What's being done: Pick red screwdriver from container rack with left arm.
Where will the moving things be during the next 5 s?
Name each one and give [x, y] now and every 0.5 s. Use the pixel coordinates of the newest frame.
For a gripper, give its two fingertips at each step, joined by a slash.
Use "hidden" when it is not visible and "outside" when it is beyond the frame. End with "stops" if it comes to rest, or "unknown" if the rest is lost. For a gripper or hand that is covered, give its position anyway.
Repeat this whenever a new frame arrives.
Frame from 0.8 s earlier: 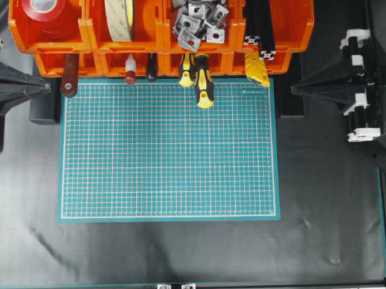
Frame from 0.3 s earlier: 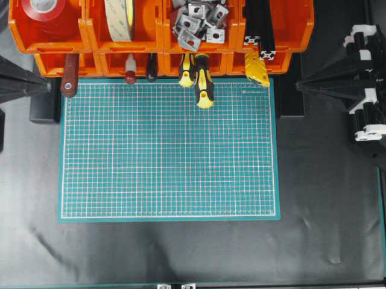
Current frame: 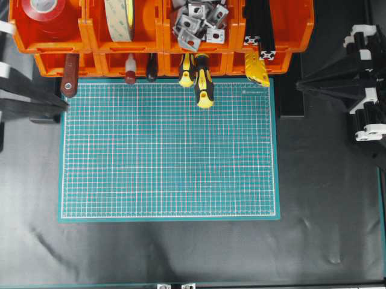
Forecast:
robot's left gripper: [67, 102]/[66, 107] [98, 119]/[97, 123] [128, 106]/[128, 109] [127, 90]/[128, 94] [131, 81]/[132, 104] [130, 57]/[134, 98] [132, 55]/[135, 96] [137, 68]/[138, 85] [135, 93]/[135, 97] [132, 113]/[132, 117] [96, 151]/[97, 156]
robot's right gripper: [301, 89]/[301, 82] [302, 95]/[301, 87] [302, 99]/[301, 92] [302, 103]/[301, 96] [307, 105]/[306, 98] [308, 105]/[307, 98] [308, 106]/[307, 99] [308, 106]/[307, 99] [308, 106]/[307, 99] [308, 106]/[307, 99] [315, 103]/[314, 96]

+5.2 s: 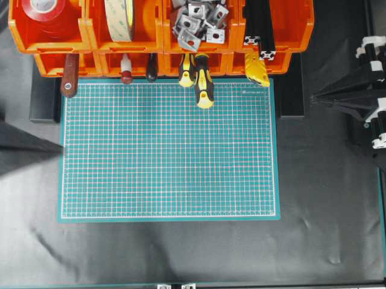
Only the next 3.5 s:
robot's left gripper: [58, 145]/[58, 150] outside [25, 83]/[24, 88] [30, 88]/[30, 92] [34, 96]/[34, 100] [33, 99]/[32, 103] [36, 100]/[36, 104] [35, 102]/[35, 107]
robot's right gripper: [317, 103]/[316, 95] [319, 101]/[318, 94] [322, 90]/[322, 83] [324, 91]/[323, 84] [320, 98]/[319, 91] [323, 98]/[322, 91] stops

